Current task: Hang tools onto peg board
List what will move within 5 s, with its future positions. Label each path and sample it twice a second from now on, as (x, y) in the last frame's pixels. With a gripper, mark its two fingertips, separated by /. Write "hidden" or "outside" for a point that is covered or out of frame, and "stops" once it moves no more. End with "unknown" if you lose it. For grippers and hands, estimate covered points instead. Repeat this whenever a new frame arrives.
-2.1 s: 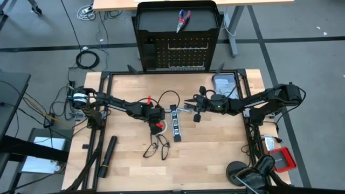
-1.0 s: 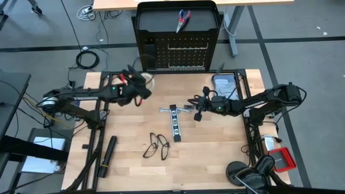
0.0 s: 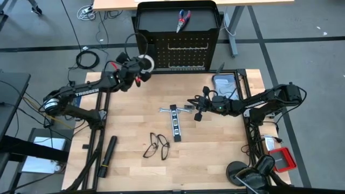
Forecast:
white tape roll: (146, 64) (146, 81) (144, 80) (146, 74) (149, 70) (150, 69) stops
robot's left gripper: (139, 58)/(140, 59) (139, 76)/(140, 77) (138, 75)/(139, 76) (139, 71)/(140, 71) (142, 66)/(143, 67) (145, 65)/(145, 66) (141, 65)/(145, 68) (143, 71)/(148, 75) (161, 100)/(163, 106) (160, 119)/(160, 126) (157, 127)/(154, 134)

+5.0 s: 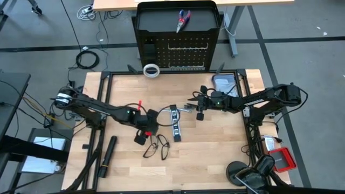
black-framed safety glasses: (151, 146) (154, 140) (158, 134) (161, 128) (164, 68) (161, 31) (161, 16) (159, 18) (155, 23) stops
robot's left gripper: (157, 127)/(154, 134) (158, 132)/(155, 138) (156, 137)/(156, 138) (157, 114)/(157, 114) (158, 61)/(158, 61) (152, 28)/(152, 28) (147, 8)/(147, 8) (146, 13)/(146, 13) (141, 12)/(144, 15) (152, 21)/(154, 26) (165, 75)/(164, 78)

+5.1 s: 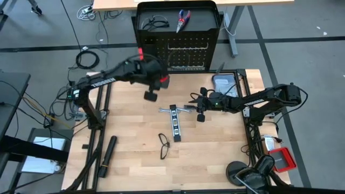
folded safety glasses: (164, 146) (164, 146) (164, 146) (164, 146) (164, 146) (165, 146) (167, 139) (169, 118) (171, 99) (171, 90) (171, 89)
robot's left gripper: (163, 82)/(163, 84) (163, 105)/(163, 106) (162, 124)/(162, 125) (162, 132)/(161, 136) (165, 129)/(163, 137) (166, 129)/(164, 135) (167, 132)/(166, 135) (167, 109)/(168, 109) (163, 87)/(163, 88) (161, 80)/(162, 80) (161, 79)/(161, 79)
robot's right gripper: (188, 106)/(188, 103) (186, 113)/(186, 107) (185, 117)/(184, 110) (184, 117)/(183, 110) (183, 119)/(182, 112) (183, 119)/(182, 112) (183, 119)/(182, 112) (181, 117)/(180, 110) (180, 111)/(180, 104) (177, 105)/(178, 98) (176, 100)/(178, 94)

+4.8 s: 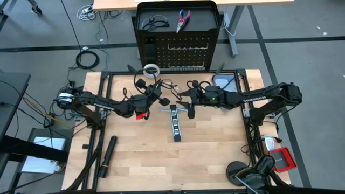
folded safety glasses: (171, 89) (170, 88) (170, 88) (171, 86) (175, 78) (187, 52) (199, 26) (208, 7) (205, 13) (198, 18) (197, 19)
robot's left gripper: (161, 80)/(162, 80) (162, 79)/(162, 79) (161, 78)/(166, 82) (158, 82)/(163, 86) (154, 88)/(160, 92) (162, 94)/(166, 99) stops
robot's right gripper: (176, 102)/(177, 95) (177, 97)/(178, 94) (178, 95)/(179, 92) (178, 94)/(178, 92) (183, 86)/(183, 84) (205, 51)/(206, 49) (206, 22)/(208, 21) (208, 13)/(209, 12) (206, 15)/(210, 13) (208, 14)/(214, 11) (212, 10)/(218, 8)

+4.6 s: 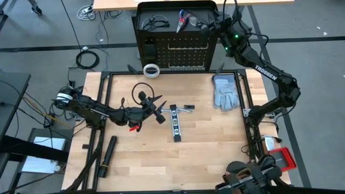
robot's left gripper: (162, 95)/(166, 100) (162, 95)/(166, 100) (161, 94)/(165, 99) (162, 103)/(165, 108) (163, 113)/(164, 119) (166, 113)/(166, 119) (173, 115)/(175, 120) (171, 115)/(178, 119) (169, 113)/(175, 118) (181, 110)/(184, 117) (179, 117)/(182, 123)
robot's right gripper: (208, 14)/(214, 11) (211, 10)/(217, 7) (180, 47)/(184, 41) (175, 90)/(175, 84) (183, 116)/(182, 111) (189, 115)/(189, 111) (196, 105)/(197, 101) (194, 94)/(196, 89) stops

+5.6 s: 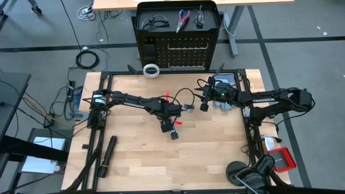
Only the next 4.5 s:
robot's left gripper: (165, 113)/(167, 120) (165, 110)/(163, 117) (170, 107)/(165, 115) (173, 110)/(164, 116) (177, 112)/(167, 117) (178, 117)/(168, 121) (173, 118)/(166, 121) (170, 118)/(164, 121) (174, 115)/(169, 119) (170, 116)/(166, 121)

